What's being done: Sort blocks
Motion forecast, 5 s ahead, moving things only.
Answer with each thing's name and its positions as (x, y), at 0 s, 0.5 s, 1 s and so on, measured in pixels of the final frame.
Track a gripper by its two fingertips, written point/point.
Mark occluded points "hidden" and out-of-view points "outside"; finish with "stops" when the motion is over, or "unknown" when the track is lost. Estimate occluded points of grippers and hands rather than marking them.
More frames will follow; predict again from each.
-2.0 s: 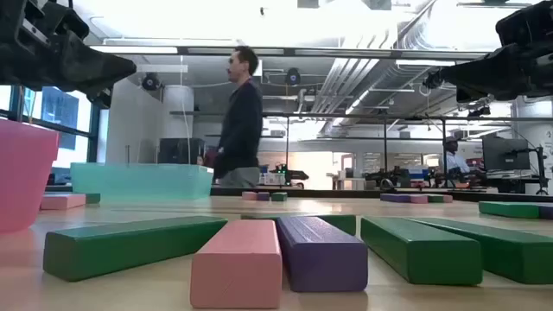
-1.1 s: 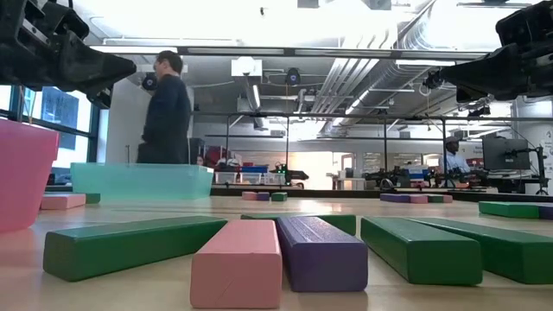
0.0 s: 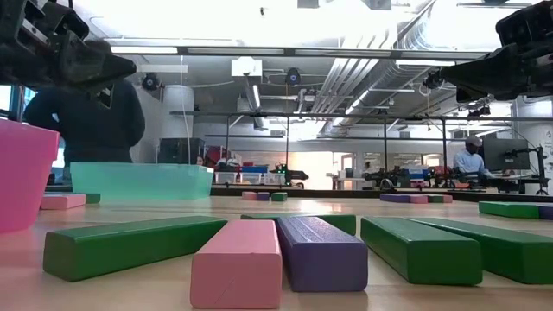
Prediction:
robot's left gripper: (135, 69)/(133, 67) (135, 69)/(133, 67) (137, 32)/(135, 30) outside outside outside outside (312, 37)/outside (308, 153)/(330, 135) (320, 193)/(341, 191) (320, 219)/(343, 223)
robot's right gripper: (441, 75)/(441, 75) (441, 75)/(441, 75) (441, 75)/(441, 75) (441, 75)/(441, 75) (446, 13)/(446, 13) outside outside outside outside outside outside

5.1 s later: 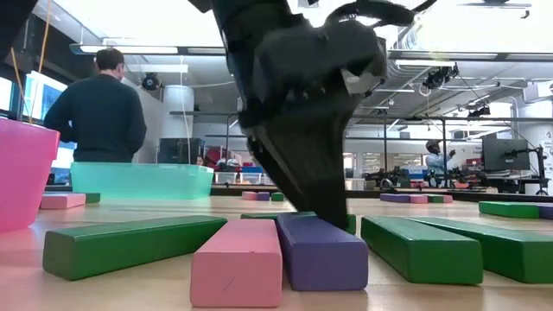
green wooden block: (298, 225) (292, 205) (278, 110) (216, 115) (174, 129) (163, 157) (163, 185) (162, 191) stops
robot's left gripper: (316, 224)/(338, 229) (306, 235)/(315, 238) (308, 104)/(311, 101) (211, 47)/(214, 47) (177, 135)/(181, 135) (167, 149)/(174, 150) (218, 98)/(225, 89) outside (113, 117)/(112, 115) (89, 163)/(72, 161) (111, 182)/(91, 184)

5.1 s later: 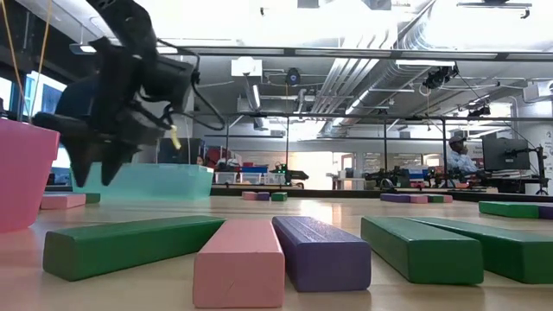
green wooden block: (84, 198) (84, 195) (86, 195) (87, 197) (92, 192) (96, 188) (146, 147) (226, 83) (189, 133) (171, 163) (170, 187)
robot's left gripper: (103, 185)/(81, 187) (115, 188)/(92, 190) (106, 198)/(83, 200) (106, 182)/(86, 184) (99, 194)/(80, 196) (83, 201)/(77, 202) (174, 127)/(173, 126) (234, 81)/(235, 81) (180, 142)/(181, 142) (170, 145)/(176, 146) (251, 67)/(258, 53)

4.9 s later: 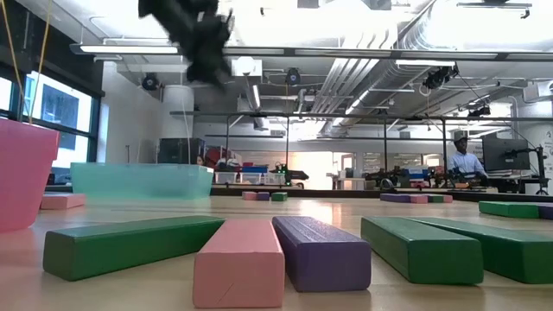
green wooden block: (509, 210) (509, 210) (509, 210) (509, 210) (509, 210) (509, 210) (504, 209) (498, 209) (501, 210) (466, 176) (382, 90)
robot's left gripper: (231, 88)/(237, 75) (339, 49)/(353, 28) (326, 22)/outside outside outside outside outside outside outside outside outside
robot's right gripper: outside outside outside (464, 38)/(480, 45) (512, 125)/(540, 131) (481, 184)/(530, 189) (480, 212)/(532, 215) (465, 212)/(516, 218) (482, 214)/(517, 217) (488, 213)/(502, 214) (370, 69)/(376, 77)

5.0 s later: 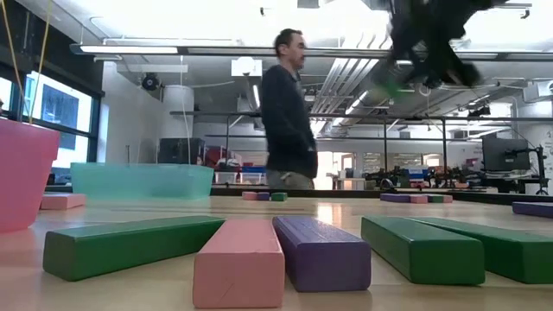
green wooden block: (382, 90) hidden hidden hidden hidden hidden hidden (189, 74) (129, 158) (126, 178) (128, 190)
robot's left gripper: outside outside outside outside outside outside outside (189, 72)/(190, 71) (134, 154)/(136, 154) (128, 166)/(131, 166) (147, 138)/(158, 138)
robot's right gripper: (370, 69)/(376, 77) outside outside outside outside outside outside outside outside outside outside

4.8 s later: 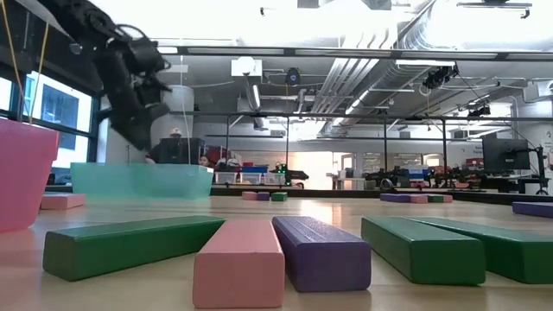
robot's left gripper: (143, 149)/(150, 149) (193, 102)/(203, 89) (201, 28)/(207, 2) outside outside (224, 68)/(232, 55) (288, 165)/(300, 161) (280, 176)/(290, 175) (281, 175)/(291, 173) (280, 177)/(292, 173) (280, 176)/(300, 170)
robot's right gripper: outside outside (365, 43)/(380, 60) (279, 135)/(296, 142) (266, 119)/(283, 122) (351, 31)/(370, 36) (358, 28)/(378, 34) (360, 19)/(379, 26) (359, 19)/(378, 26) (355, 17)/(375, 25) (355, 17)/(374, 25)

